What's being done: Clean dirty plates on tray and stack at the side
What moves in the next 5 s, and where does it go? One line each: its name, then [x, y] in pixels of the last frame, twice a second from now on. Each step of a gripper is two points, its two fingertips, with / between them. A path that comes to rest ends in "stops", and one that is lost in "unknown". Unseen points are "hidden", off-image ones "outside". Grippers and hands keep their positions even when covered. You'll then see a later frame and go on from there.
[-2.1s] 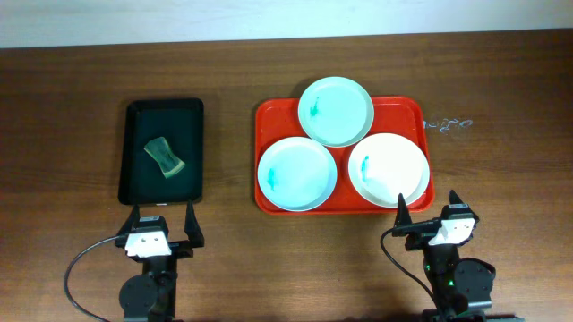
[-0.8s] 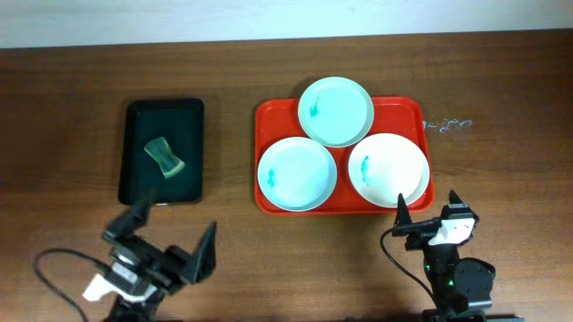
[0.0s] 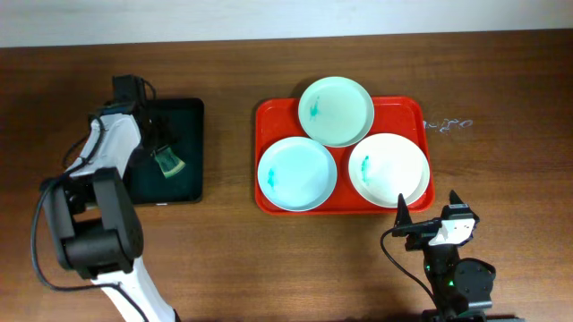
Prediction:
green and yellow sponge: [164, 157] [166, 162] [167, 167] [163, 166] [163, 165] hidden hidden [298, 166] stops
robot's left gripper: [143, 157]/[172, 140] [149, 169]/[182, 150] [167, 180]/[182, 171] [157, 165]/[164, 162] [156, 135]/[156, 135] [190, 122]/[190, 122] [310, 166]/[310, 166] [222, 131]/[270, 120] [194, 167]/[243, 156] [194, 169]/[243, 158] [199, 166]/[247, 155]
robot's right gripper: [401, 196]/[448, 193] [401, 196]/[448, 193] [401, 196]/[448, 193] [401, 196]/[448, 193] [401, 196]/[448, 193] [401, 196]/[448, 193] [401, 196]/[448, 193] [401, 196]/[448, 193] [437, 216]/[463, 180] [343, 148]/[364, 153] [326, 162]/[339, 162]

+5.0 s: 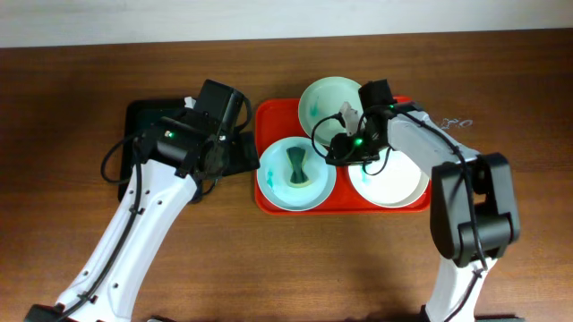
green and yellow sponge: [298, 166] [298, 168] [296, 174] [286, 180] [266, 181] [266, 182] [200, 145] [164, 144] [165, 144] [167, 142] [189, 140]
light blue plate: [296, 174] [296, 174] [297, 174] [299, 174] [297, 174] [297, 174] [309, 128] [376, 104] [481, 111] [480, 121] [480, 121]
robot's left gripper: [199, 166]/[247, 155] [255, 164]/[279, 161] [292, 171]/[310, 171] [285, 173]/[285, 173] [298, 177]/[298, 177] [258, 174]/[258, 174] [176, 135]/[176, 135] [159, 137]/[159, 137] [159, 137]/[159, 137] [162, 135]/[162, 135] [185, 132]/[185, 132]
robot's right gripper: [326, 162]/[339, 162] [329, 169]/[329, 169] [332, 171]/[332, 171] [334, 172]/[334, 172] [333, 173]/[333, 173] [334, 173]/[334, 173] [346, 108]/[346, 108] [350, 100]/[351, 100] [514, 134]/[514, 134] [490, 112]/[506, 125] [359, 105]/[380, 105]

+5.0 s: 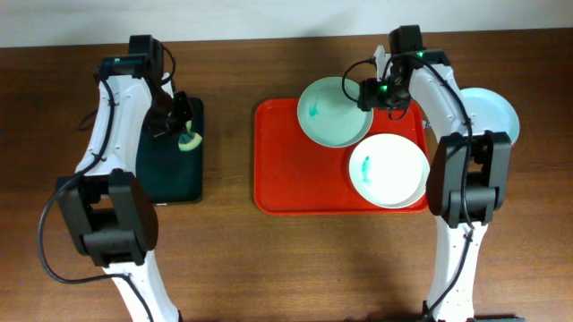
green and yellow sponge: [189, 140] [218, 140] [258, 146] [289, 154] [268, 144] [264, 140] [189, 129] [167, 130] [168, 132] stops
pale green plate: [336, 111] [324, 123] [302, 146] [296, 145] [290, 142] [288, 142] [321, 120] [291, 76] [432, 107] [482, 118] [482, 119]
robot's left gripper: [185, 132]/[185, 132] [214, 130]/[214, 130] [250, 133]/[250, 133] [292, 149]/[292, 149] [255, 138]/[255, 138] [260, 135]/[260, 135] [183, 117]/[183, 117] [159, 120]/[159, 120] [162, 124]/[162, 124] stops
robot's right gripper: [359, 105]/[380, 105] [357, 123]/[358, 123] [326, 136]/[333, 135] [328, 143]/[328, 143] [322, 142]/[322, 142] [324, 141]/[324, 141] [354, 98]/[355, 98] [330, 78]/[331, 78] [510, 110]/[511, 110] [503, 124]/[535, 146] [379, 147]/[416, 136]

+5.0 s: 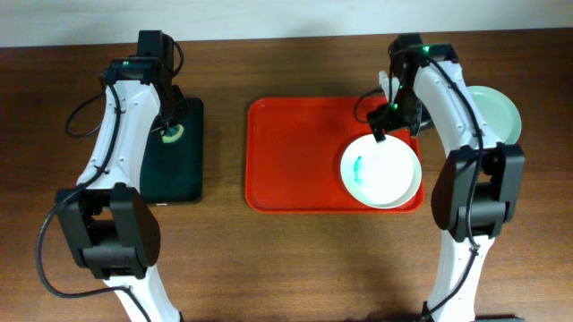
green and yellow sponge: [172, 132] [178, 132] [210, 138] [251, 145] [277, 154] [287, 160] [272, 160] [249, 166] [165, 157] [163, 155] [166, 153]
white plate: [381, 171] [375, 172] [367, 166] [359, 157] [330, 155] [299, 156] [296, 154] [296, 156] [295, 156] [308, 142] [321, 127]
robot's left gripper: [165, 124]/[165, 124] [169, 124]/[169, 124] [210, 120]/[210, 120] [261, 136]/[261, 136] [287, 139]/[287, 139] [284, 152]/[284, 152] [290, 157]/[290, 157] [255, 152]/[255, 152] [149, 148]/[149, 148] [150, 137]/[172, 124] [141, 136]/[176, 114]
robot's right gripper: [379, 142]/[417, 131] [383, 179]/[413, 168] [397, 168]/[403, 168] [388, 172]/[398, 174] [363, 149]/[363, 149] [335, 151]/[335, 151] [332, 152]/[332, 152] [328, 153]/[328, 153] [330, 153]/[331, 153] [344, 141]/[344, 141] [311, 98]/[311, 98]

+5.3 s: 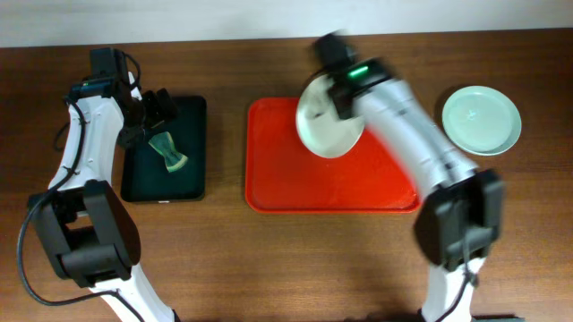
white plate: [329, 116] [497, 108] [484, 117] stops
robot's left gripper: [141, 136]/[176, 114] [142, 136]/[176, 114] [142, 136]/[176, 114] [142, 136]/[176, 114] [142, 136]/[176, 114] [142, 136]/[176, 114] [142, 136]/[176, 114] [127, 155]/[178, 148] [138, 205]/[186, 200] stops
robot's right gripper: [364, 99]/[364, 99] [524, 133]/[525, 133] [501, 145]/[533, 180] [446, 171]/[492, 190] [406, 192]/[452, 187] [402, 194]/[445, 195] stops

